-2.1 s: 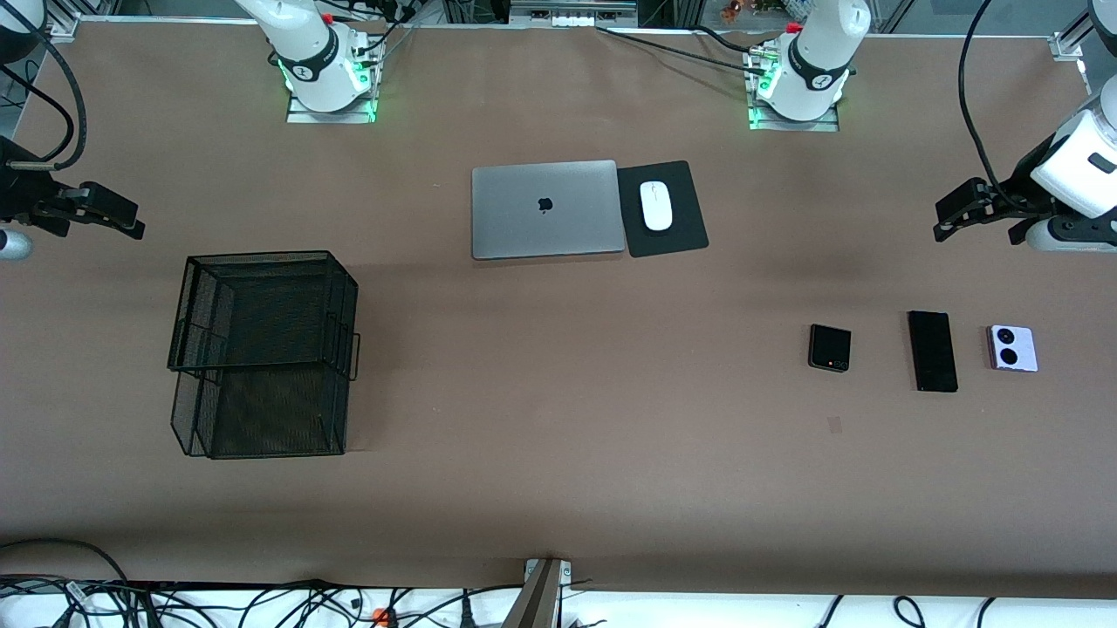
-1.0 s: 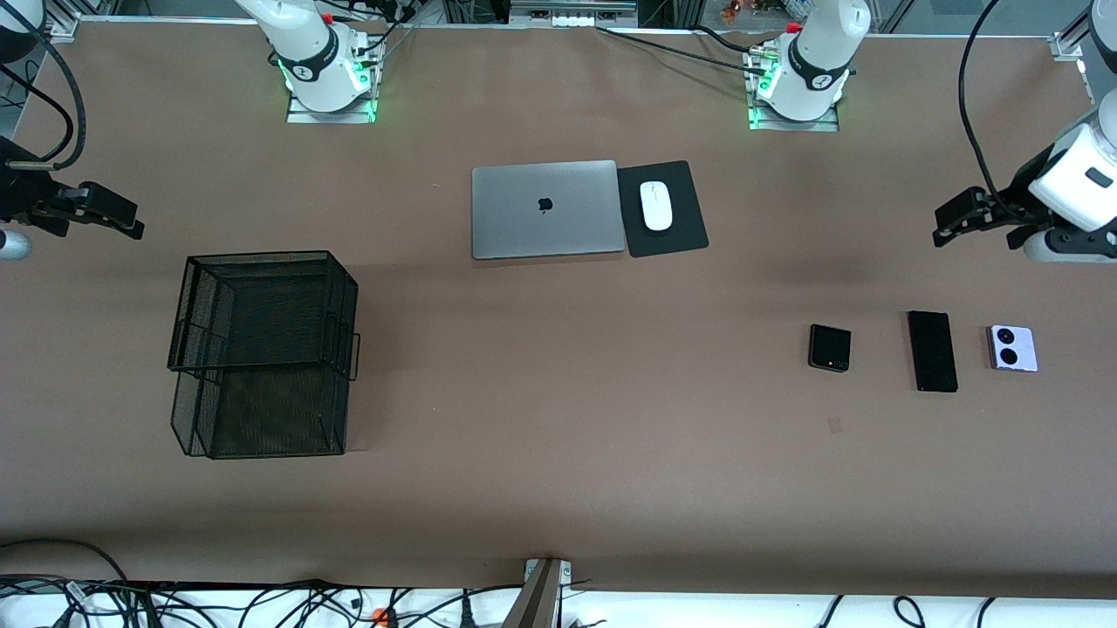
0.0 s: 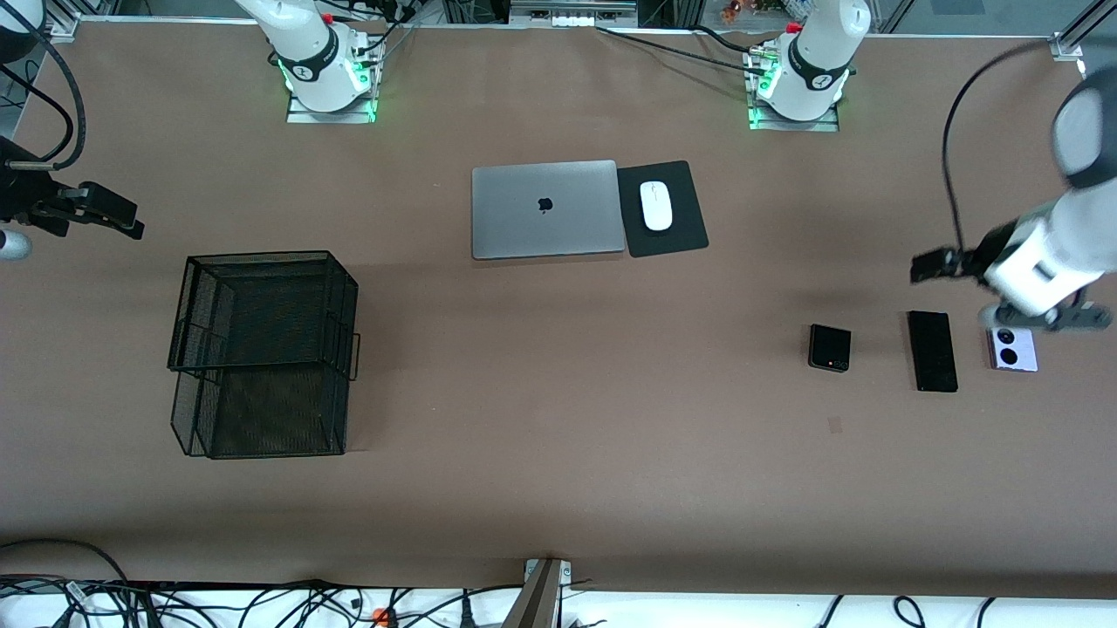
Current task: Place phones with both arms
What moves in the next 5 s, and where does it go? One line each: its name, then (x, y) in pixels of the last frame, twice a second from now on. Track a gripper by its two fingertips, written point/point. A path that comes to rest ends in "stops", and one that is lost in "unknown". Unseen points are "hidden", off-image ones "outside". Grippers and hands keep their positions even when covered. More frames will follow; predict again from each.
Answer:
small square black phone: (829, 347) (829, 347) (829, 347) (829, 347) (829, 347) (829, 348) (834, 352) (758, 359) (641, 352) (593, 347) (586, 347)
robot's left gripper: (914, 276)/(975, 277) (865, 337)/(917, 342) (826, 343)/(872, 349) (810, 343)/(855, 350) (808, 346)/(852, 354) (810, 350)/(848, 357) (818, 352)/(856, 359) (764, 370)/(807, 379) (611, 346)/(651, 347) (569, 349)/(606, 350) (567, 347)/(613, 347)

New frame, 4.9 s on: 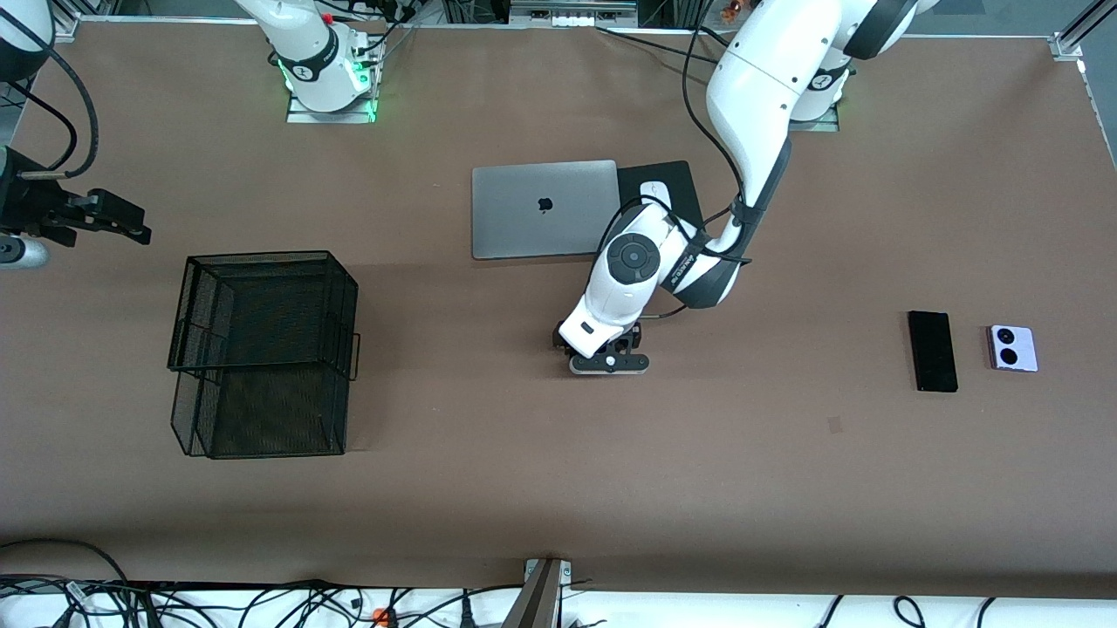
robot's left gripper: (566, 348)/(611, 348) (636, 343)/(687, 341) (795, 358)/(848, 345) (894, 352)/(953, 349) (936, 361)/(991, 364) (913, 352)/(962, 356) (913, 346)/(960, 349) (910, 343)/(956, 345) (905, 342)/(949, 344) stops
robot's right gripper: (76, 240)/(145, 239) (134, 259)/(202, 258) (278, 288)/(339, 289) (466, 285)/(522, 294) (553, 286)/(604, 295) (563, 305)/(611, 310) (558, 341)/(605, 342) (563, 343)/(609, 342) (563, 343)/(606, 342) (560, 344)/(597, 345) (558, 333)/(600, 337)

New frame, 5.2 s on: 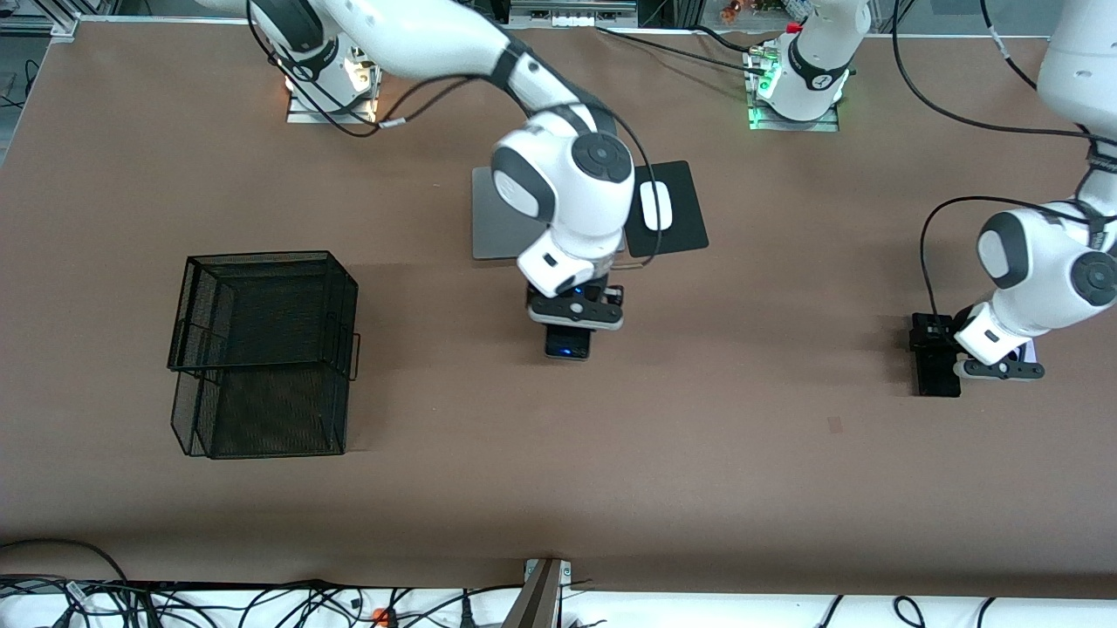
small square black phone: (569, 337) (456, 334) (362, 326) (273, 315) (215, 312) stops
long black smartphone: (935, 356) (948, 347) (830, 350) (688, 354) (591, 356) (578, 355) stops
robot's left gripper: (913, 346)/(950, 348) (928, 332)/(971, 338) (816, 333)/(861, 337) (638, 346)/(680, 348) (557, 340)/(594, 341) (559, 345)/(596, 346) (558, 346)/(603, 347) (655, 368)/(704, 357) (807, 372)/(857, 349) (926, 356)/(983, 346) (978, 355)/(1032, 357)
robot's right gripper: (545, 323)/(589, 329) (433, 315)/(483, 321) (232, 308)/(282, 309) (182, 287)/(228, 287) (197, 303)/(240, 301) (176, 309)/(229, 307) (153, 297)/(210, 296) (198, 292)/(256, 294) (313, 301)/(369, 310) (462, 326)/(514, 336) (558, 309)/(606, 316)

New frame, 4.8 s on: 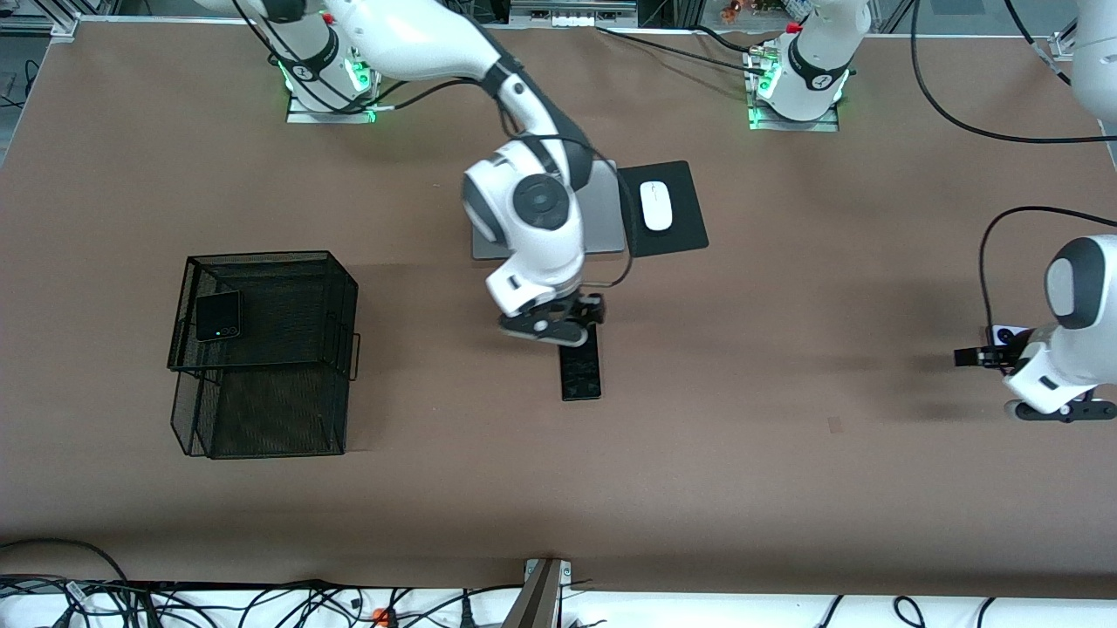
long black smartphone: (579, 358) (579, 358) (579, 358) (579, 358) (572, 348) (563, 337) (550, 326) (439, 312) (328, 298) (268, 292) (278, 301)
robot's left gripper: (960, 359)/(1016, 356) (998, 358)/(1051, 366) (992, 356)/(1041, 364) (988, 354)/(1036, 361) (991, 352)/(1039, 359) (990, 354)/(1037, 358) (991, 357)/(1037, 356) (994, 357)/(1040, 352) (989, 351)/(1032, 345) stops
robot's right gripper: (533, 317)/(582, 327) (557, 318)/(604, 323) (551, 333)/(596, 337) (553, 335)/(598, 338) (558, 338)/(595, 341) (548, 330)/(588, 335) (533, 291)/(578, 299) (417, 287)/(465, 292) (278, 259)/(323, 260) (248, 264)/(290, 265) (255, 273)/(297, 275)

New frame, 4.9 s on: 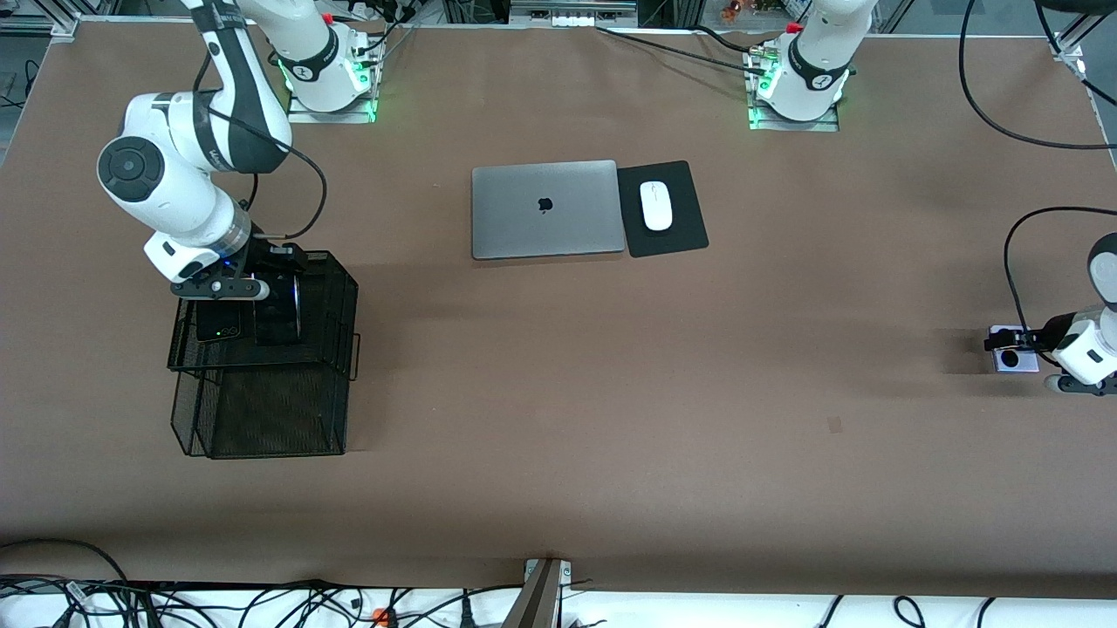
lavender flip phone: (1014, 349) (955, 362) (790, 366) (712, 364) (637, 361) (578, 359) stops
robot's left gripper: (988, 346)/(1028, 347) (942, 349)/(986, 360) (764, 360)/(805, 366) (602, 377)/(639, 372) (553, 351)/(590, 349) (571, 353)/(617, 349) (696, 338)/(750, 335) (800, 352)/(863, 360) (867, 300)/(938, 308) (956, 241)/(1031, 249) (964, 220)/(1038, 226)
robot's right gripper: (254, 272)/(296, 273) (262, 277)/(303, 279) (252, 284)/(303, 287) (232, 275)/(287, 278) (233, 264)/(293, 269) (237, 265)/(297, 269) (318, 266)/(376, 276) (480, 296)/(529, 312) (541, 305)/(587, 320) (554, 325)/(600, 335) (563, 339)/(610, 337)

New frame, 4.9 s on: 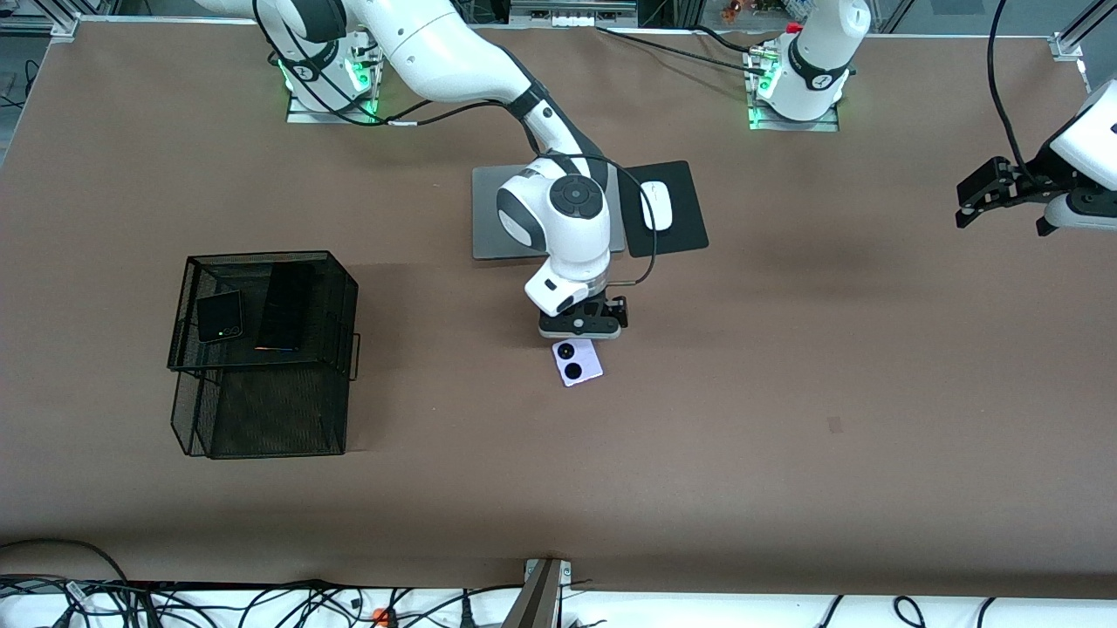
lavender flip phone: (578, 359) (578, 359) (578, 359) (578, 359) (577, 360) (573, 361) (572, 361) (565, 352) hidden hidden (250, 339)
robot's right gripper: (561, 335)/(608, 336) (559, 351)/(605, 340) (556, 365)/(602, 352) (558, 364)/(602, 351) (556, 368)/(600, 355) (550, 372)/(593, 361) (551, 373)/(590, 364) (544, 364)/(583, 356) (520, 326)/(566, 322) (372, 308)/(428, 310) (188, 338)/(245, 333)

